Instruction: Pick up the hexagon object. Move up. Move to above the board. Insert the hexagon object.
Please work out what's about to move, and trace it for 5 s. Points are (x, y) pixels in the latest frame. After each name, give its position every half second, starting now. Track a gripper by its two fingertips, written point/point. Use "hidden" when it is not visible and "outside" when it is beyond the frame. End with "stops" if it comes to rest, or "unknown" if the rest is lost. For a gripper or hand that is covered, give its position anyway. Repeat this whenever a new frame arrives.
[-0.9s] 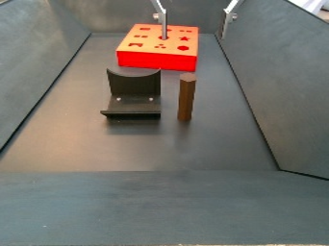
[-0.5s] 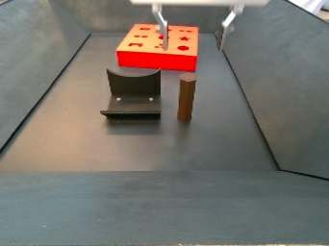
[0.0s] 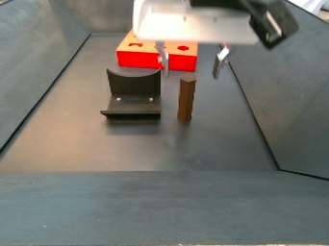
brown hexagonal peg: (187, 97) (187, 97) (193, 98) (196, 95) (197, 86) (199, 59) (200, 22) (203, 1) hidden hidden hidden
gripper: (169, 76)/(211, 77) (172, 93)/(211, 94) (185, 92)/(203, 93) (188, 89)/(205, 90) (186, 83)/(204, 84) (189, 54)/(208, 55) (190, 12)/(211, 14) outside outside outside outside

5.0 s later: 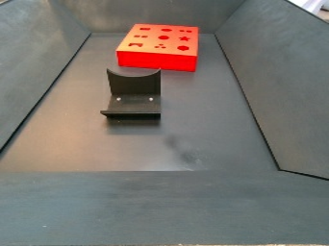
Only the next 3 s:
brown hexagonal peg: hidden hidden (198, 3) (193, 12) (189, 21) (185, 28) (184, 31)
gripper: outside outside outside (188, 5)/(202, 4) (179, 17)/(193, 17) (178, 25)/(191, 25) (173, 32)/(187, 32)

